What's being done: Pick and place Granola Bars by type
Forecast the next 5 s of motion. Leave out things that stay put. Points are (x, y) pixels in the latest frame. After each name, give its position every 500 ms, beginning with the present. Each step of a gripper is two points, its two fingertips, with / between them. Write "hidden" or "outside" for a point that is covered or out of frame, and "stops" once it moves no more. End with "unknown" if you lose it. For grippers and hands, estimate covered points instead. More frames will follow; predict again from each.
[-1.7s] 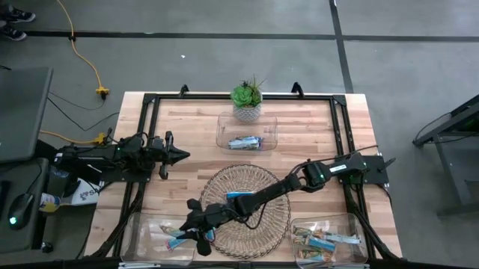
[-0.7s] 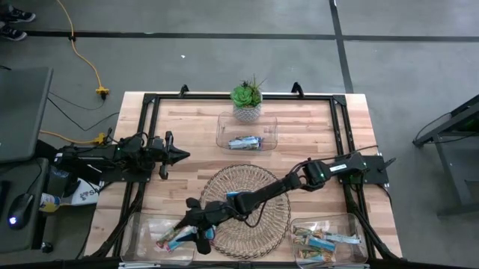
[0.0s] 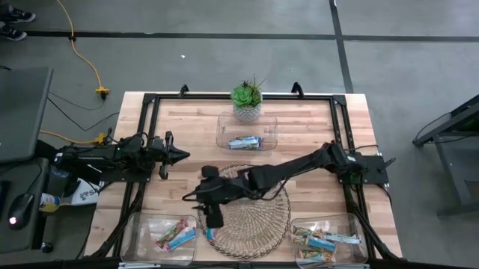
right gripper: (190, 198)/(192, 208) (213, 192)/(215, 203) (226, 198)/(229, 209) (233, 200)/(236, 212) (248, 192)/(250, 203) (253, 186)/(255, 198) (248, 186)/(250, 198) (244, 187)/(246, 199) (240, 187)/(242, 201) (238, 188)/(240, 201) (234, 189)/(236, 203)

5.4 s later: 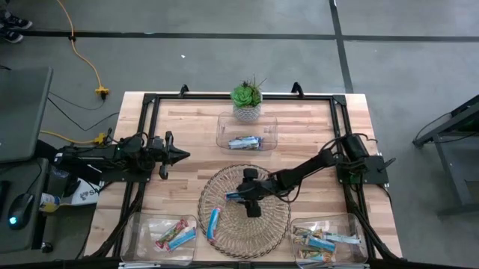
blue granola bar with red ends: (240, 196) (240, 195) (240, 195) (234, 196) (228, 198) (209, 203) (186, 210) (168, 231) (172, 227) (174, 226) (177, 229)
right gripper: (236, 190)/(237, 203) (237, 191)/(237, 201) (237, 192)/(237, 199) (232, 193)/(231, 200) (227, 194)/(226, 201) (208, 199)/(207, 208) (185, 205)/(184, 216) (168, 226)/(167, 235) (172, 221)/(170, 232) (176, 221)/(173, 231) (174, 224)/(174, 234)

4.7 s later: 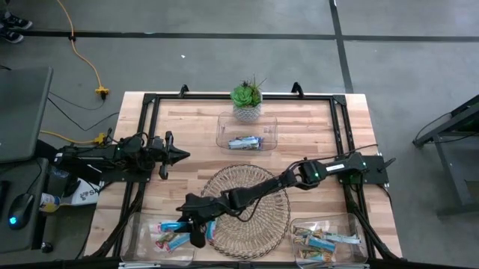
right gripper: (177, 221)/(174, 232) (173, 226)/(174, 235) (167, 223)/(171, 235) (181, 224)/(188, 235) (197, 225)/(206, 234) (208, 226)/(218, 234) (208, 226)/(219, 233) (208, 224)/(218, 231) (207, 222)/(218, 229) stops

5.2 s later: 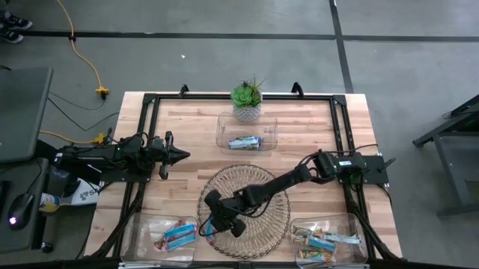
blue granola bar with red ends: (212, 223) (211, 224) (210, 224) (211, 223) (207, 233) (203, 246) (196, 249) (186, 238) (174, 231) (169, 237) (176, 232)
right gripper: (207, 221)/(216, 226) (208, 222)/(216, 226) (208, 221)/(215, 224) (208, 220)/(215, 224) (205, 227)/(212, 231) (202, 236)/(208, 241) (197, 238)/(202, 244) (189, 229)/(191, 236) (180, 224)/(179, 232) (175, 231)/(173, 239) (182, 230)/(180, 239)

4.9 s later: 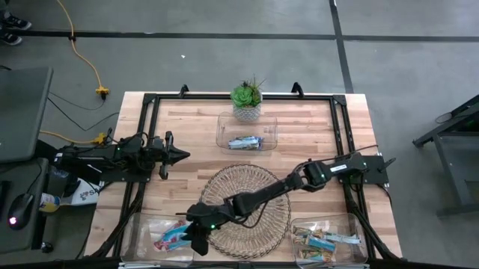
right gripper: (183, 230)/(180, 238) (181, 230)/(180, 240) (174, 230)/(175, 240) (178, 203)/(179, 211) (209, 170)/(211, 174) (234, 168)/(235, 170) (248, 155)/(249, 157) (276, 147)/(277, 149) (305, 138)/(305, 140) (308, 141)/(308, 142) (301, 147)/(301, 149)

